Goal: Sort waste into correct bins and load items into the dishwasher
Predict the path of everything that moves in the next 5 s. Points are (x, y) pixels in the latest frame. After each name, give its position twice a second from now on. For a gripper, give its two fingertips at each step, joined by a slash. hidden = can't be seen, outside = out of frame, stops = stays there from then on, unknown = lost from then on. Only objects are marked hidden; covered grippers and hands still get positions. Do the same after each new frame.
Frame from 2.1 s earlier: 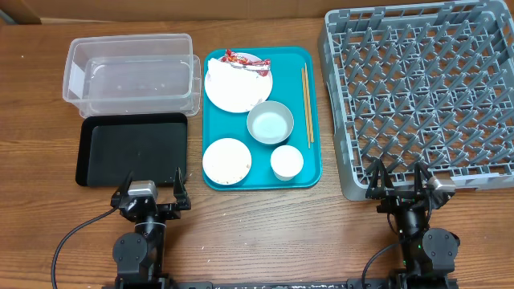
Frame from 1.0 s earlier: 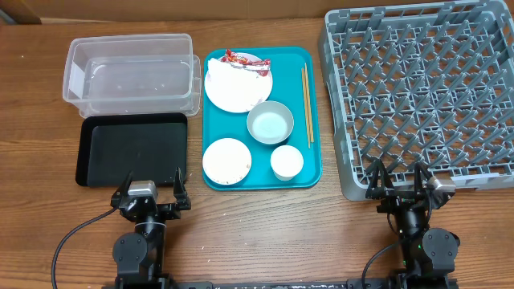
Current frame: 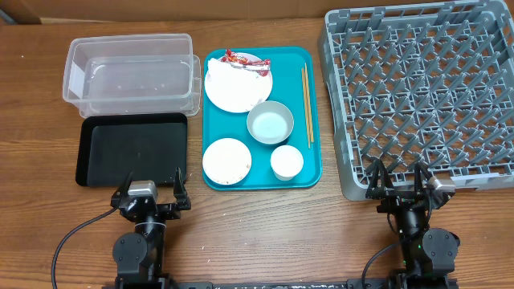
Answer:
robot's left gripper: (133, 173)/(176, 169) (133, 172)/(175, 168) (136, 172)/(179, 169) (132, 161)/(178, 162) (128, 86)/(178, 89) (186, 45)/(229, 48) (226, 53)/(263, 50) (225, 72)/(256, 56) (228, 81)/(258, 64) (239, 91)/(244, 88) (239, 91)/(239, 91)
robot's right gripper: (379, 160)/(416, 163) (387, 158)/(425, 163) (386, 157)/(425, 162) (382, 158)/(424, 157) (392, 137)/(440, 136) (377, 110)/(422, 110) (353, 116)/(390, 117) (351, 118)/(388, 118) (351, 122)/(388, 123) stops

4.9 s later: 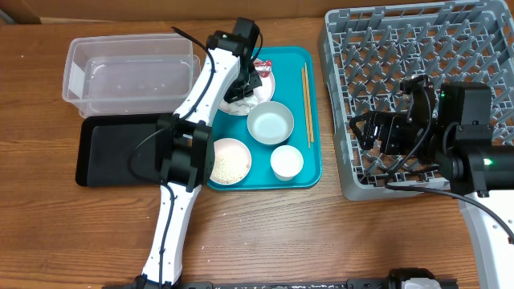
white crumpled napkin: (239, 88) (217, 61) (161, 78) (144, 80) stops
red snack wrapper: (247, 65) (247, 65) (247, 65) (247, 65) (247, 65) (247, 65) (250, 71) (252, 79) stops
robot's left gripper: (242, 97)/(243, 97) (213, 44)/(213, 44) (152, 66)/(164, 56) (162, 60)/(191, 40) (233, 60)/(261, 50) (233, 73)/(253, 61) (234, 75)/(250, 65) (241, 73)/(241, 73) (240, 65)/(255, 57) (245, 77)/(265, 68) (255, 83)/(255, 83)

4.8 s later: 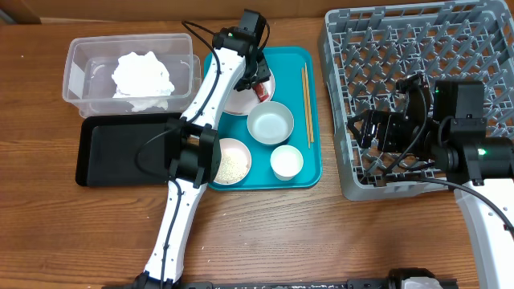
red snack wrapper: (255, 83) (251, 82) (163, 64) (166, 75) (169, 83) stops
white cup: (287, 162) (287, 162) (287, 162) (287, 162) (287, 162) (287, 162) (287, 162) (287, 162) (289, 164) (293, 126) (293, 85)
robot's left gripper: (248, 84)/(261, 79) (250, 75)/(250, 75) (155, 59)/(163, 52) (148, 81)/(175, 59) (234, 77)/(266, 74) (239, 110)/(266, 113) (242, 125)/(267, 126) (269, 141)/(292, 148) (277, 152)/(277, 152) (289, 129)/(289, 129) (275, 86)/(276, 86)
robot's right gripper: (349, 124)/(385, 126) (349, 124)/(385, 126) (349, 123)/(386, 125) (349, 123)/(386, 125) (349, 121)/(386, 123) (350, 121)/(386, 123) (350, 121)/(386, 123) (350, 121)/(386, 123) (349, 121)/(386, 123) (337, 111)/(366, 112) (318, 89)/(326, 84)

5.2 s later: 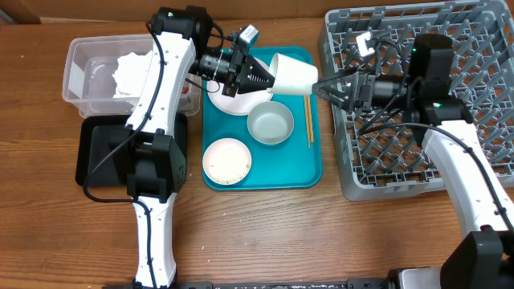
white cup: (292, 75) (296, 71) (311, 74) (317, 76) (316, 77) (341, 77) (360, 97) (370, 131) (375, 152) stops
robot's left gripper: (277, 83)/(277, 83) (283, 81)/(283, 81) (297, 83)/(297, 83) (304, 86)/(304, 86) (304, 89)/(306, 83) (300, 87)/(305, 75) (257, 80)/(278, 74) (223, 73)/(250, 72) (218, 72)/(245, 73) (211, 66)/(245, 65) (241, 113)/(277, 117)
robot's right gripper: (312, 90)/(316, 82) (310, 84)/(316, 77) (332, 73)/(340, 65) (320, 80)/(322, 71) (318, 81)/(319, 73) (347, 71)/(350, 71) (354, 98)/(370, 110) (371, 131)/(396, 141) (368, 143)/(393, 153) (364, 121)/(404, 135) (366, 104)/(409, 118)

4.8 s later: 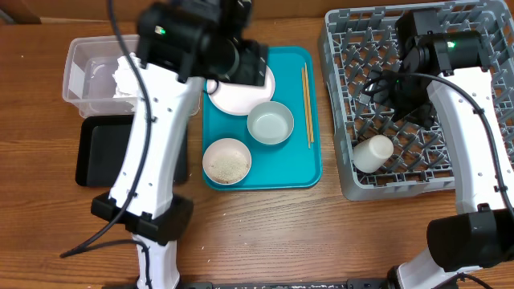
small pale pink bowl: (226, 161) (226, 161) (226, 161) (225, 161) (202, 146) (171, 129) (156, 129) (140, 122) (137, 123) (162, 129) (223, 137)
white rice: (228, 166) (228, 166) (227, 166) (227, 166) (201, 151) (168, 134) (151, 144) (141, 158) stops
robot's left gripper: (225, 72)/(264, 74) (247, 138)/(271, 140) (246, 159)/(260, 161) (249, 168)/(249, 168) (236, 131)/(236, 131) (184, 124)/(185, 124) (157, 125)/(157, 125) (133, 118)/(133, 118) (127, 118)/(127, 118) (143, 118)/(143, 118) (237, 132)/(237, 132)

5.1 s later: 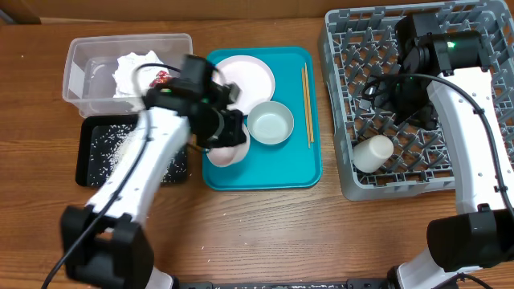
small pale pink bowl: (228, 144) (234, 161) (239, 160) (239, 160) (239, 160) (242, 155) (260, 101) hidden (381, 4) (378, 17) (373, 27)
robot's left gripper: (243, 140)/(243, 140) (247, 159)/(257, 159) (230, 137)/(257, 135) (149, 77)/(189, 63) (139, 78)/(180, 62) stops
robot's right gripper: (366, 109)/(410, 122) (363, 104)/(406, 118) (324, 91)/(361, 103) (271, 140)/(298, 143) (257, 156)/(275, 159) (269, 168)/(269, 168) (299, 91)/(299, 91) outside (393, 11)/(393, 11) (390, 26)/(390, 26) (391, 35)/(391, 34)

